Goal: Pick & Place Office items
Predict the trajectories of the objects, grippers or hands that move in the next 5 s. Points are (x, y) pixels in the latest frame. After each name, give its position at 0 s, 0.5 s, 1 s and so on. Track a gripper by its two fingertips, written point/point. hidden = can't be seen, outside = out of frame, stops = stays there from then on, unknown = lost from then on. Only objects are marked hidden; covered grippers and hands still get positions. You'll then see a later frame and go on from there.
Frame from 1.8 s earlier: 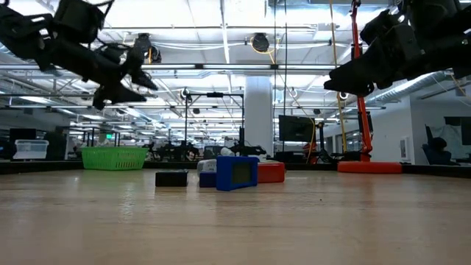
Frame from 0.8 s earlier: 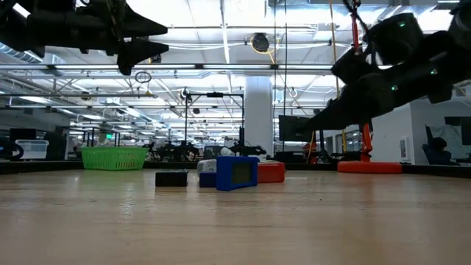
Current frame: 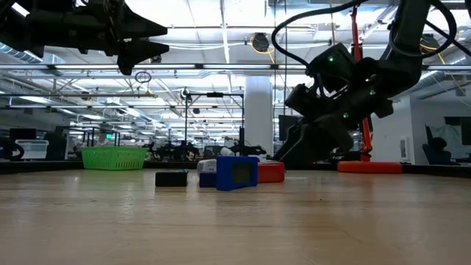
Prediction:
small white plastic item: (270, 168) (270, 168) (270, 168) (270, 168) (270, 168) (270, 168) (270, 168) (270, 168) (270, 168) (273, 150) (279, 114)
robot's left gripper: (170, 47)/(168, 30) (170, 47)/(168, 30) (170, 47)/(168, 30) (170, 47)/(168, 30) (170, 47)/(168, 30) (170, 47)/(168, 30) (170, 47)/(168, 30) (170, 47)/(168, 30) (170, 47)/(168, 30) (170, 47)/(168, 30) (170, 57)/(171, 37)
robot's right gripper: (275, 170)/(269, 168) (274, 170)/(269, 169) (273, 170)/(269, 169) (274, 171)/(271, 170) (273, 169)/(269, 169) (270, 165)/(267, 165) (272, 167)/(268, 166) (273, 169)/(269, 168) (274, 170)/(270, 169) (272, 150)/(269, 149) (281, 110)/(278, 109)

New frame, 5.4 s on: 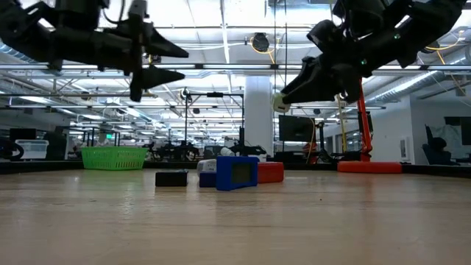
small white plastic item: (281, 102) (284, 89) (284, 73) (282, 69) (281, 68) (280, 68) (280, 68) (280, 69) (278, 69) (260, 67) (211, 69)
robot's left gripper: (186, 75)/(189, 54) (235, 77)/(244, 49) (267, 82)/(277, 57) (275, 75)/(285, 49) (277, 78)/(287, 52) (278, 74)/(288, 48) (280, 80)/(289, 54) (281, 77)/(288, 57) (281, 72)/(286, 59) (268, 65)/(273, 56) (217, 69)/(223, 64)
robot's right gripper: (282, 103)/(279, 100) (286, 96)/(284, 87) (284, 76)/(284, 66) (283, 74)/(283, 65) (281, 71)/(281, 62) (281, 70)/(280, 61) (281, 70)/(280, 61) (281, 70)/(280, 61) (281, 71)/(281, 61) (291, 58)/(290, 57) (324, 37)/(314, 46)

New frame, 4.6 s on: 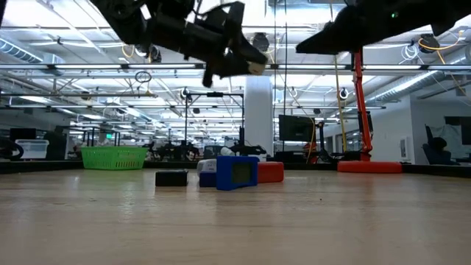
small white plastic item: (256, 66) (200, 70) (145, 96) (122, 120) (111, 131) (114, 141) hidden hidden hidden hidden hidden
robot's left gripper: (259, 67)/(265, 58) (204, 72)/(211, 67) (146, 99)/(154, 96) (117, 129)/(127, 126) (108, 135)/(120, 131) (113, 147)/(125, 144) (111, 148)/(126, 144) (119, 142)/(133, 139) (145, 105)/(153, 99) (163, 60)/(167, 47) (165, 66)/(169, 52)
robot's right gripper: (297, 52)/(294, 54) (328, 43)/(318, 52) (326, 72)/(319, 81) (325, 77)/(320, 86) (325, 74)/(319, 84) (324, 69)/(318, 78) (325, 75)/(319, 85) (325, 76)/(320, 85) (326, 76)/(319, 86) (315, 98)/(303, 107) (271, 150)/(263, 153)

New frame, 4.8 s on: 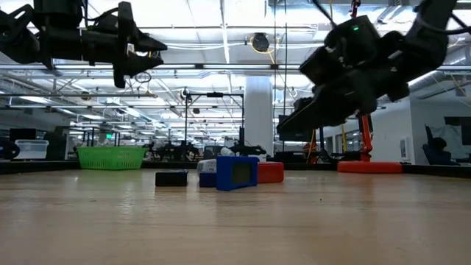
red rectangular box: (266, 172) (266, 173) (269, 173) (279, 174) (274, 174) (273, 174) (271, 174) (271, 174) (271, 174) (268, 174) (265, 174)
robot's left gripper: (164, 61)/(167, 48) (165, 66)/(169, 54) stops
robot's right gripper: (282, 131)/(274, 134) (263, 166)/(252, 164) (288, 160)/(268, 165) (290, 162)/(270, 159) (284, 185)/(267, 178) (284, 184)/(268, 179) (281, 181)/(267, 178) (285, 184)/(271, 182) (277, 174)/(266, 175) (276, 181)/(267, 177) (279, 181)/(268, 178)

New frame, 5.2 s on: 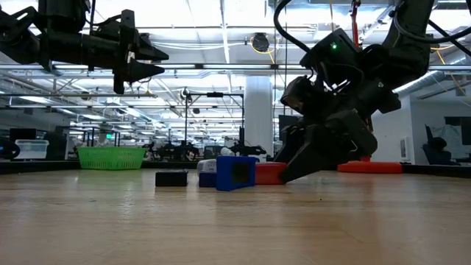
red rectangular box: (265, 174) (265, 174) (265, 174) (265, 174) (271, 157) (278, 117) (275, 87) (274, 77) (272, 67) (272, 65) (272, 62)
robot's left gripper: (165, 70)/(169, 57) (165, 70)/(169, 57) (165, 70)/(169, 57) (165, 70)/(169, 58) (165, 70)/(169, 58) (165, 71)/(169, 58) (174, 75)/(177, 62) (205, 69)/(207, 53) (246, 59)/(251, 42) (255, 69)/(262, 53) (257, 74)/(265, 48)
robot's right gripper: (279, 181)/(267, 178) (275, 176)/(263, 173) (275, 176)/(264, 173) (274, 176)/(264, 173) (283, 169)/(271, 167) (293, 127)/(285, 124) (284, 89)/(282, 81) (283, 84)/(280, 73) (280, 77)/(278, 65) (281, 74)/(279, 61) (281, 73)/(279, 61)

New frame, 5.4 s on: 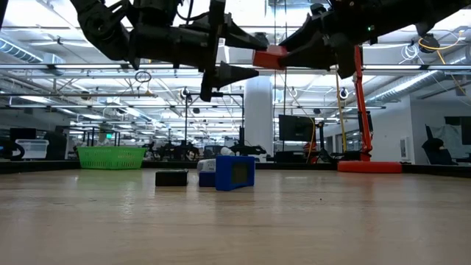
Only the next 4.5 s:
red rectangular box: (270, 57) (267, 63) (264, 63) (249, 56) (213, 73) (160, 104) (127, 119) (120, 121) (108, 119) (101, 121)
robot's left gripper: (258, 72)/(265, 47) (259, 67)/(264, 50) (259, 61)/(263, 48) (244, 51)/(249, 42) (212, 66)/(218, 62) (159, 97)/(166, 94) (126, 113)/(133, 110) (120, 116)/(129, 112) (104, 115)/(114, 111) (96, 119)/(107, 115)
robot's right gripper: (278, 65)/(276, 55) (275, 70)/(272, 59) (274, 70)/(273, 59) (287, 60)/(285, 57) (298, 52)/(289, 58) (304, 64)/(292, 72) (308, 72)/(299, 82) (322, 67)/(312, 79) (321, 73)/(313, 85) (318, 68)/(310, 80)

